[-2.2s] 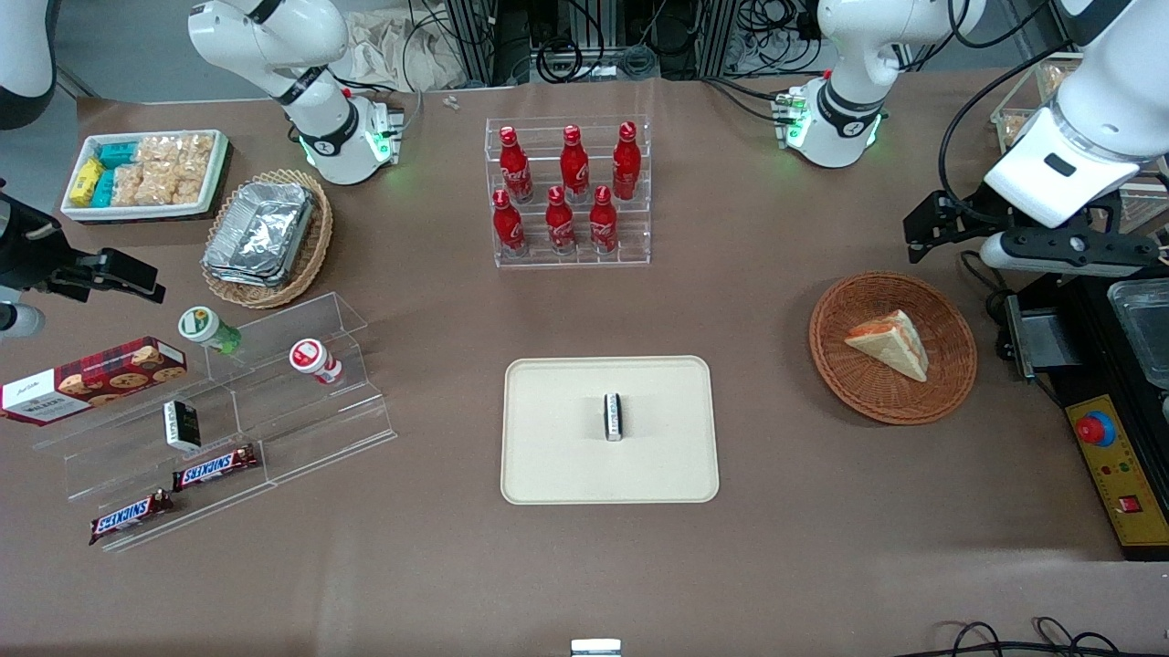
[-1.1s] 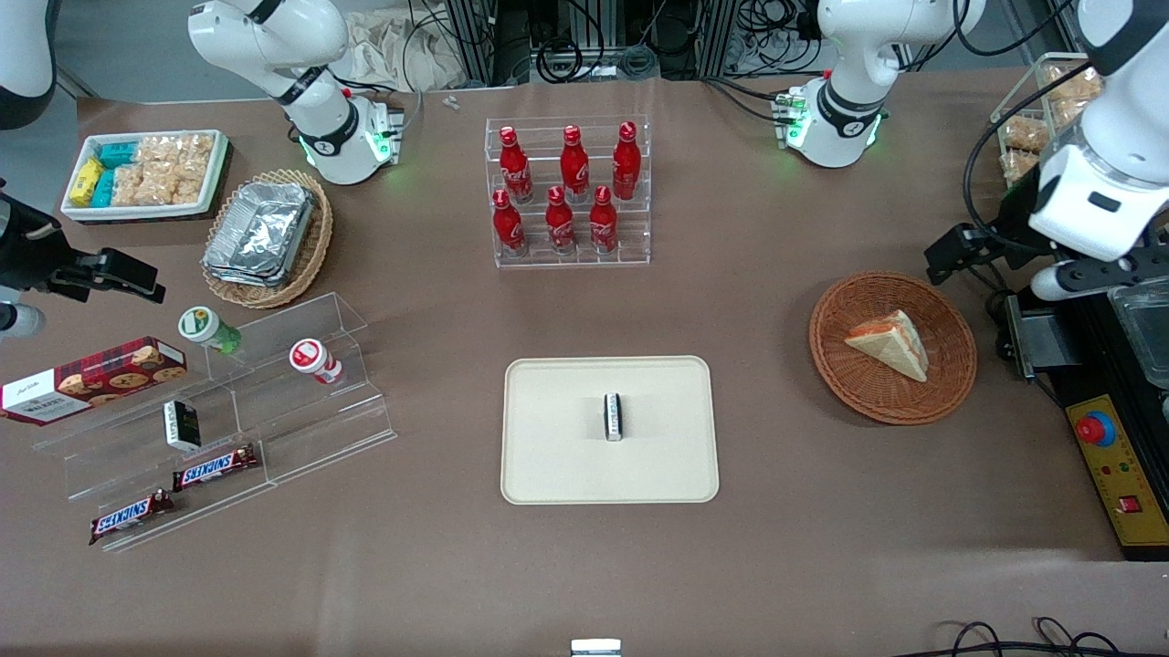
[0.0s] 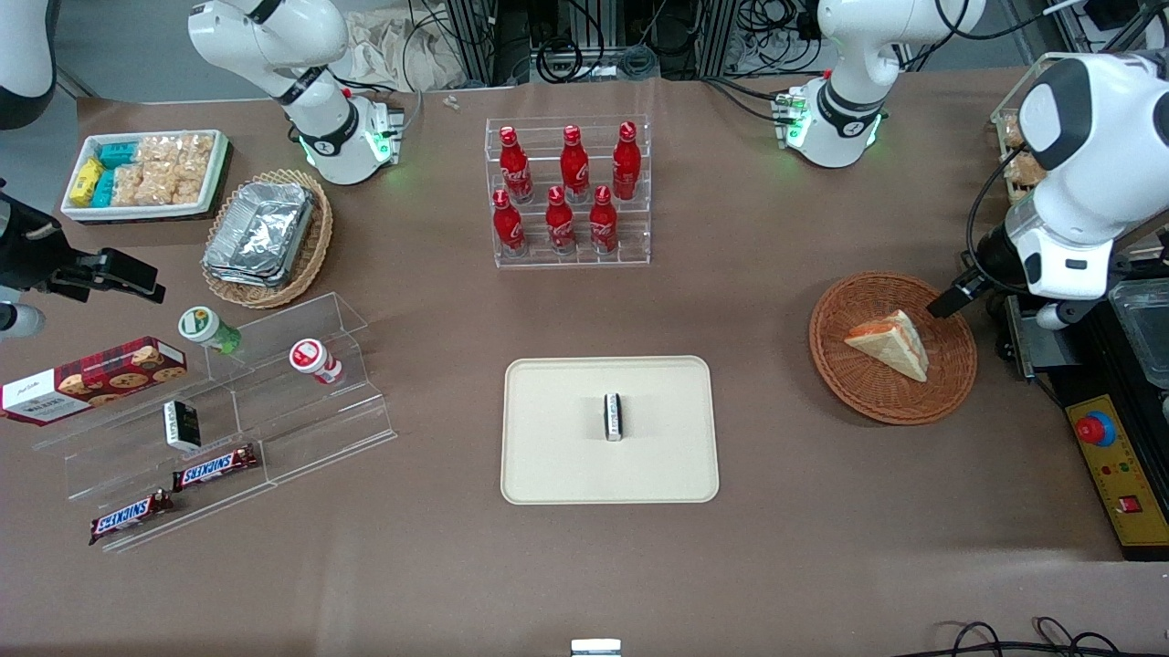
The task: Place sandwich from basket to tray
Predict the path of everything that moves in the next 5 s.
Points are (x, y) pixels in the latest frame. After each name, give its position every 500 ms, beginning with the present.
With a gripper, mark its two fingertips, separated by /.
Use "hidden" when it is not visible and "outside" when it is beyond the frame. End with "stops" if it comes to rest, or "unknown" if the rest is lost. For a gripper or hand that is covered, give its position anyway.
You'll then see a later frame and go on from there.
triangular sandwich: (889, 343) (889, 343) (889, 343) (889, 343) (889, 343) (889, 343) (894, 342) (915, 326) (890, 308) (783, 329) (717, 371)
gripper: (936, 313)/(974, 279) (918, 333)/(948, 294) (899, 350)/(924, 310) (897, 351)/(920, 313) (891, 356)/(913, 318) (890, 351)/(903, 329) (893, 353)/(901, 341) (918, 311)/(927, 306) (905, 286)/(918, 287) (769, 291)/(782, 293) (705, 352)/(716, 353)

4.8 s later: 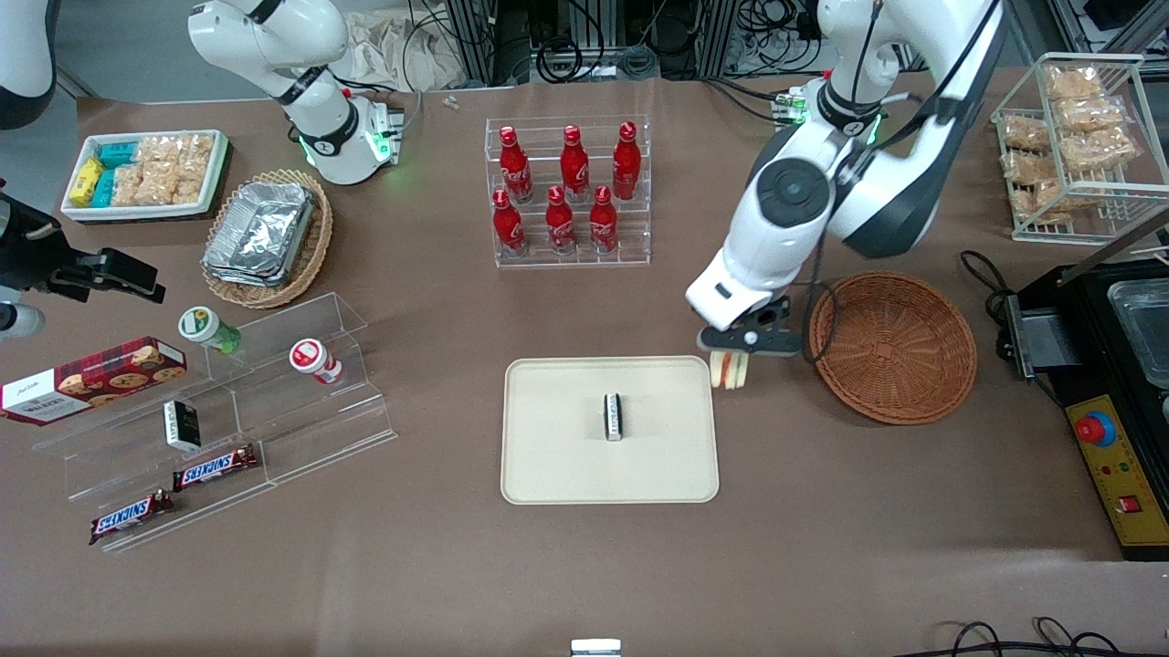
triangular sandwich: (729, 352) (698, 401) (692, 404) stops
gripper: (723, 327)/(735, 328) (692, 385)/(703, 385) (685, 392)/(695, 392) (685, 396)/(695, 397) (685, 400)/(694, 400) (680, 400)/(698, 401) (664, 398)/(712, 401) (663, 402)/(713, 403) (673, 381)/(728, 377) (718, 335)/(779, 335) (833, 299)/(900, 304)

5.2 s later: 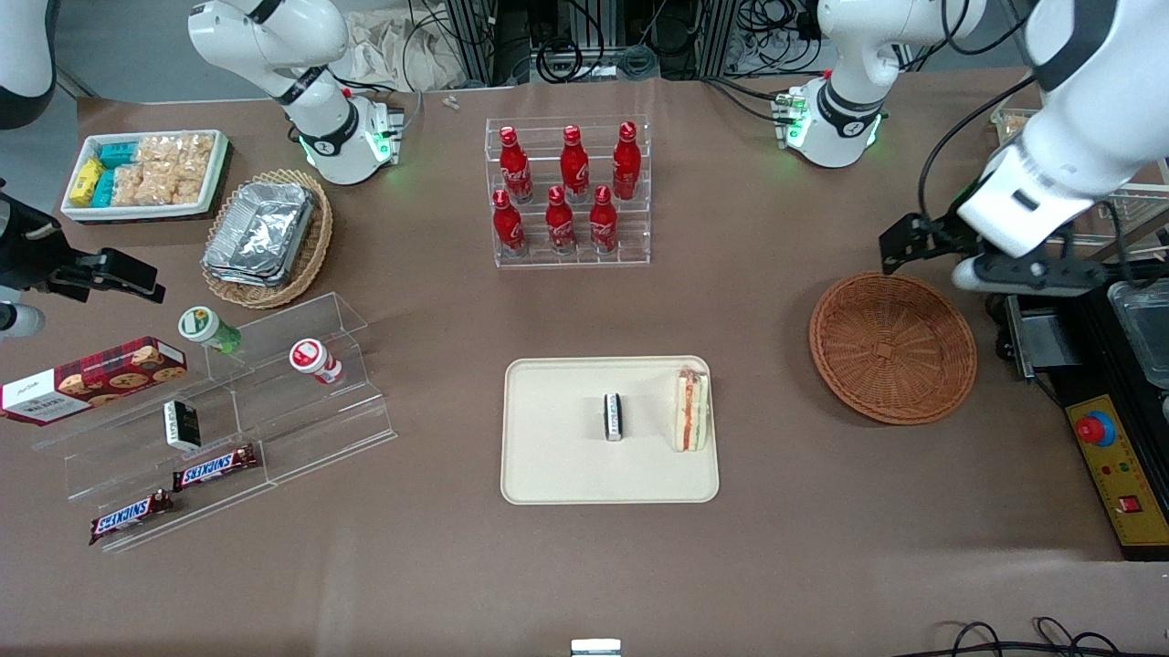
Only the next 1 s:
gripper: (884, 270)/(953, 274) (904, 264)/(975, 266) (916, 266)/(994, 267)

